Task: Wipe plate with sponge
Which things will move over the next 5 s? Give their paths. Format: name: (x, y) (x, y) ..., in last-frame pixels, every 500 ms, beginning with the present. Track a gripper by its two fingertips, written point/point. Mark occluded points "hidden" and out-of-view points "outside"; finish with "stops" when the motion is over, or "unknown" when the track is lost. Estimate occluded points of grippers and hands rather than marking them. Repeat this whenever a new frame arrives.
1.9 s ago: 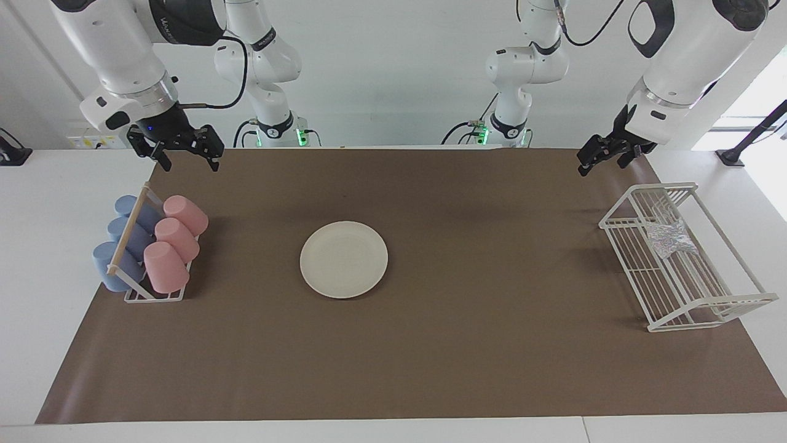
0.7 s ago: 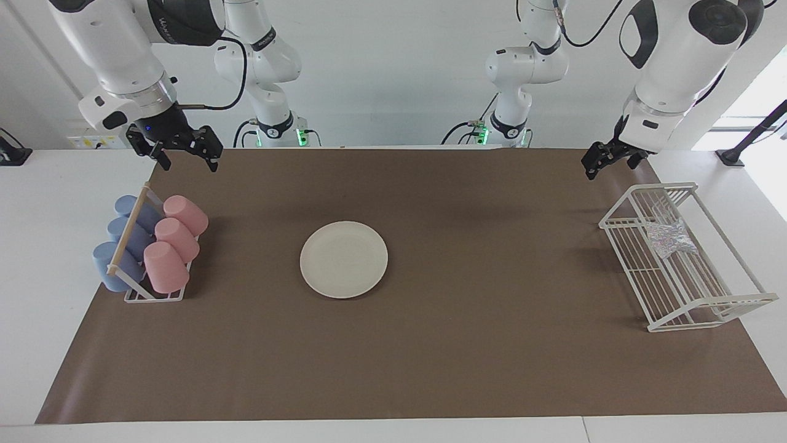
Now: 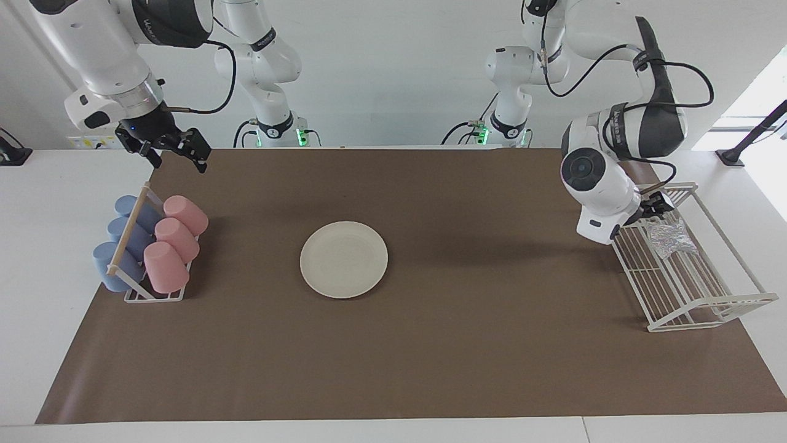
silver mesh sponge: (670, 239) (670, 239) (673, 239) (674, 239) (632, 233) (580, 222) (531, 200) (475, 173) (433, 160) (421, 157) (420, 152)
robot's left gripper: (617, 227)/(658, 212) (631, 243)/(671, 230) (642, 241)/(668, 231) (657, 235)/(659, 234) (637, 226)/(638, 225) (568, 211)/(569, 210) (526, 185)/(527, 186) (486, 156)/(486, 156) (445, 147)/(445, 148) (439, 143)/(439, 144) (438, 140)/(438, 141)
robot's right gripper: (160, 165)/(202, 170) (169, 162)/(207, 174) (180, 157)/(207, 178) (195, 151)/(214, 175) (212, 146)/(225, 174) (223, 142)/(234, 170) (245, 142)/(252, 171) (294, 134)/(301, 163) (349, 125)/(355, 151) (388, 118)/(389, 143) (403, 130)/(404, 153)

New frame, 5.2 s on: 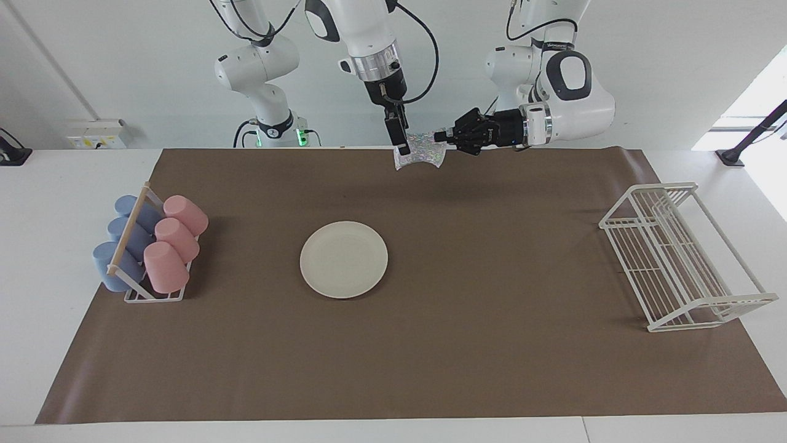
silver mesh sponge: (419, 150) (420, 149) (421, 149) (418, 151) (388, 191) (367, 227) (359, 242) (344, 254) (343, 254) (353, 249) (332, 259)
robot's left gripper: (437, 137)/(437, 138) (438, 135)/(438, 136) (439, 133)/(439, 134) (439, 131)/(440, 139) (454, 132)/(465, 151) (486, 155)/(508, 166) (518, 170)/(547, 175) stops
robot's right gripper: (408, 132)/(410, 156) (417, 136)/(418, 153) (420, 144)/(420, 147) (419, 146)/(420, 148) (381, 186)/(381, 189) (363, 235)/(364, 237) (359, 246)/(360, 248) (327, 258)/(328, 261) (341, 253)/(343, 255) (354, 248)/(355, 251) (326, 260)/(327, 262)

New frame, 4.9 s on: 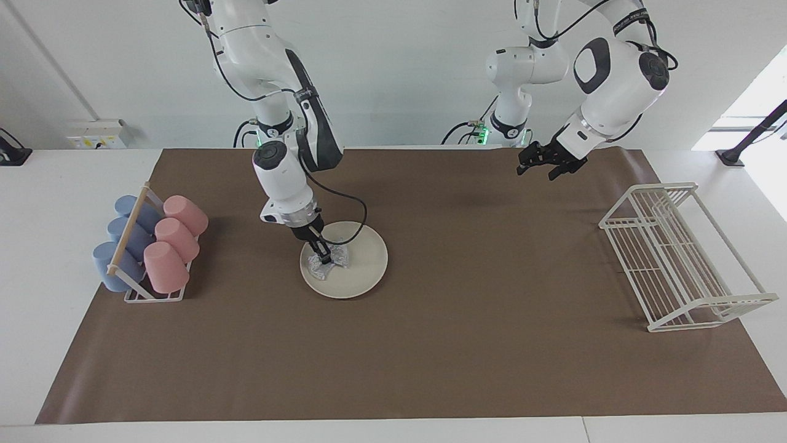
silver mesh sponge: (328, 260) (339, 256) (366, 242) (385, 236) (412, 207) (437, 199) (439, 203) stops
robot's left gripper: (520, 173)/(550, 177) (520, 173)/(550, 177) (518, 174)/(547, 177) (519, 175)/(547, 177) (497, 172)/(512, 177) (492, 185)/(493, 189) (487, 207)/(488, 209) (451, 200)/(460, 203) (449, 202)/(453, 203) (450, 202)/(450, 202) (456, 203)/(457, 203)
robot's right gripper: (324, 260)/(326, 262) (343, 253)/(345, 255) (363, 245)/(364, 247) (382, 238)/(383, 240) (410, 207)/(411, 210) (439, 199)/(439, 202) (436, 203)/(436, 206) (435, 204)/(435, 207) (435, 205)/(435, 208) (433, 205)/(434, 210) (388, 206)/(401, 230)

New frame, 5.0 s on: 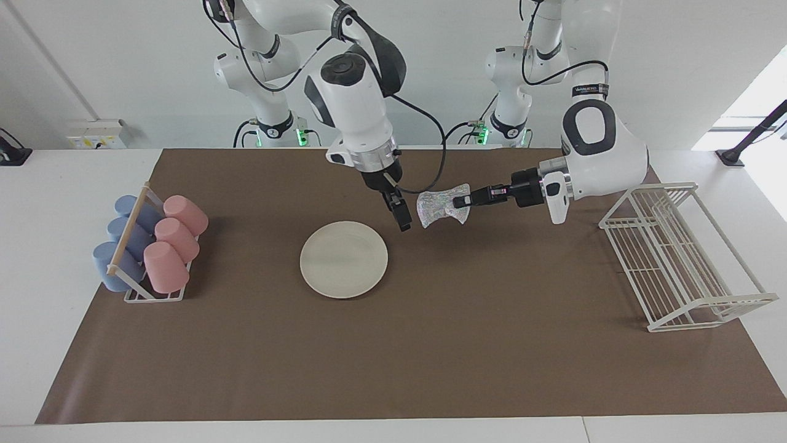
silver mesh sponge: (443, 206) (467, 214) (493, 224) (555, 214) (633, 197) (656, 206) (669, 220) (667, 224) (663, 225) stops
robot's left gripper: (456, 203)/(457, 203) (478, 212)/(479, 212) (510, 222)/(512, 222) (556, 206)/(558, 205) (620, 188)/(622, 187) (657, 196)/(659, 194) (668, 212)/(670, 211) (663, 218)/(665, 217) (648, 226)/(670, 212) (631, 230)/(666, 207) (618, 224)/(651, 199)
robot's right gripper: (388, 206)/(401, 230) (291, 211)/(318, 228) (251, 197)/(288, 200) (203, 185)/(245, 184) (184, 186)/(228, 186) (157, 182)/(200, 184) stops

